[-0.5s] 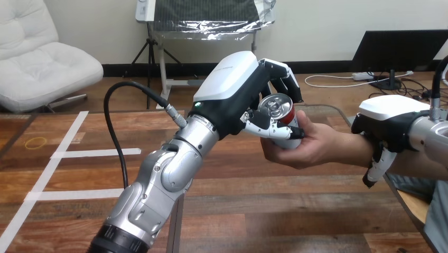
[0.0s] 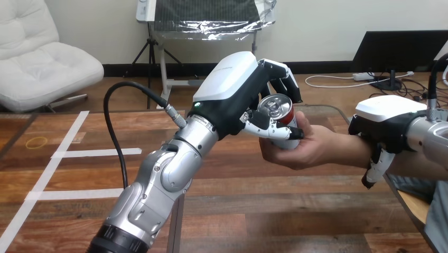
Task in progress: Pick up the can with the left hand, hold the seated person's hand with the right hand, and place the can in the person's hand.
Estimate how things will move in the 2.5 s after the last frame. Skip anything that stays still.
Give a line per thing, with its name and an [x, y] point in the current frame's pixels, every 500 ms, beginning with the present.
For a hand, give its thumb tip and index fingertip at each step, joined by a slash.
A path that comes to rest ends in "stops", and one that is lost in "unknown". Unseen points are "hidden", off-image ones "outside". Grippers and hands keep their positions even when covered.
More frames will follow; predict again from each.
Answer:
red and white can: [281, 122] [279, 123] [277, 121] [275, 120] [270, 117] [270, 122]
left robot hand: [303, 134]/[301, 101] [302, 136]/[300, 103] [295, 141]/[302, 100] [288, 146]/[305, 96] [285, 140]/[297, 87] [269, 128]/[279, 72]
right robot hand: [365, 186]/[351, 133] [364, 185]/[349, 134] [362, 179]/[341, 130] [359, 173]/[333, 126] [363, 162]/[337, 110] [368, 166]/[346, 113]
human hand: [299, 112]/[267, 122] [298, 113]/[265, 124] [296, 112]/[265, 125] [294, 110]/[265, 126] [290, 108]/[258, 128] [288, 113]/[255, 131]

